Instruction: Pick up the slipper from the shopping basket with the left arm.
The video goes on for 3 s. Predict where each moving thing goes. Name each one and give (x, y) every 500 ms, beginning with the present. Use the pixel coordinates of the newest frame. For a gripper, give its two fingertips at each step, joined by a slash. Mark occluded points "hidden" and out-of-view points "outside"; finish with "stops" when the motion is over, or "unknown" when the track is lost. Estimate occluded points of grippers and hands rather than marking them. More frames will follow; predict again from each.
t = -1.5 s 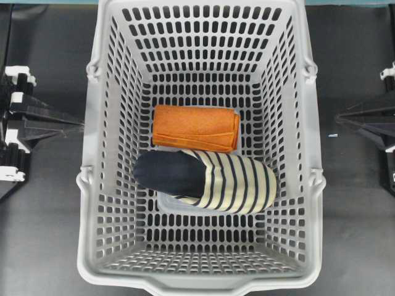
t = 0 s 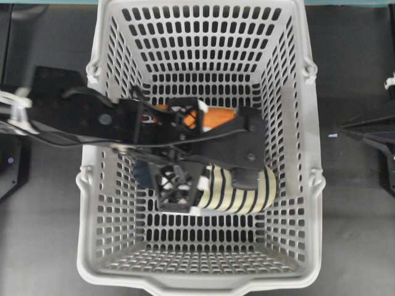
striped slipper: (206, 181) (206, 181) (205, 181) (195, 179) (216, 163) (214, 161) (205, 162)
left gripper: (187, 119)/(179, 188) (207, 141)/(200, 204) (207, 149)/(201, 205) (201, 156)/(198, 184) (214, 140)/(211, 171) (213, 139)/(212, 170) (204, 141)/(207, 171)
right gripper: (341, 126)/(341, 129) (342, 131)/(342, 134) (342, 131)/(342, 134) (343, 130)/(343, 133) (344, 129)/(344, 133) (348, 129)/(348, 133) (352, 129)/(352, 133)

